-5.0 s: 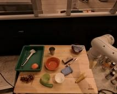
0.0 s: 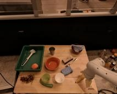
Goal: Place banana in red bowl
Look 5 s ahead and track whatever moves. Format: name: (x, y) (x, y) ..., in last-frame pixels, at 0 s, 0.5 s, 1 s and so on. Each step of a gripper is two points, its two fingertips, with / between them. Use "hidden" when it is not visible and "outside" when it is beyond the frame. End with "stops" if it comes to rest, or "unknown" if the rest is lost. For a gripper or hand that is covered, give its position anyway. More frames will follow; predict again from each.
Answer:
robot's right gripper: (87, 87)/(81, 74) (87, 87)/(81, 74) (87, 88)/(80, 74) (86, 88)/(80, 75) (86, 89)/(80, 75) (86, 89)/(80, 75) (86, 89)/(80, 76) (86, 89)/(79, 76) (86, 87)/(80, 77) (84, 82)/(82, 80) (84, 80)/(84, 79)

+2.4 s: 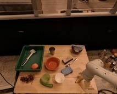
yellow banana: (81, 78) (81, 78) (81, 78) (81, 78) (81, 79) (82, 80) (80, 78) (78, 77) (76, 75) (73, 73) (71, 72)
robot's right gripper: (86, 89)/(80, 75) (86, 89)/(79, 76) (86, 89)/(79, 76) (86, 88)/(80, 76) (84, 83)/(82, 79) (84, 81)/(83, 80) (85, 79)/(85, 78) (84, 76)/(84, 75) (80, 74)/(80, 73) (77, 72)/(76, 71) (74, 70)/(73, 70)

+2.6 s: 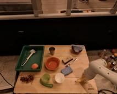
yellow banana: (82, 80) (80, 78) (77, 76) (75, 75) (73, 73) (70, 72) (68, 70) (66, 68) (64, 67) (61, 65) (59, 63)
robot's right gripper: (84, 80)/(84, 79) (85, 78)/(85, 77) (84, 76)/(83, 75) (80, 73)/(80, 73) (75, 72)/(75, 71) (73, 70)/(72, 69) (70, 68)/(69, 67) (67, 66)/(66, 66) (65, 65)/(64, 64) (63, 63)/(62, 63) (61, 63)/(60, 62)

